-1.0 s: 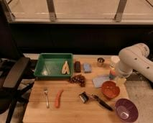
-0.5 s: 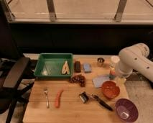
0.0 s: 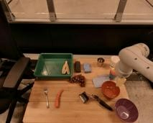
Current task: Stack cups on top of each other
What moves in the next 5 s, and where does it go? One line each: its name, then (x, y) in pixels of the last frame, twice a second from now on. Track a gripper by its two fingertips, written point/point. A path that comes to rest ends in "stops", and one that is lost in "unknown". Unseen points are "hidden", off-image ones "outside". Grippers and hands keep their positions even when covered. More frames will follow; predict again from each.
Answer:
robot's right gripper: (117, 86)/(114, 72) (117, 86)/(114, 72) (117, 86)/(114, 72) (116, 82)/(112, 68) (106, 68)/(103, 56) (101, 63)/(99, 52) (99, 65)/(97, 54) (98, 70)/(97, 60) (100, 70)/(100, 60) (100, 70)/(100, 61) (99, 70)/(99, 63)

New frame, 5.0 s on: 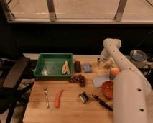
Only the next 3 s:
small metal cup: (101, 62) (100, 63) (100, 59) (104, 52) (111, 51) (115, 53) (116, 57)
robot's right gripper: (99, 70)/(99, 63) (99, 67)/(99, 66) (100, 63)/(100, 62) (104, 56)/(104, 55) (111, 55)/(111, 54) (115, 59)/(116, 53) (115, 64)/(117, 52)

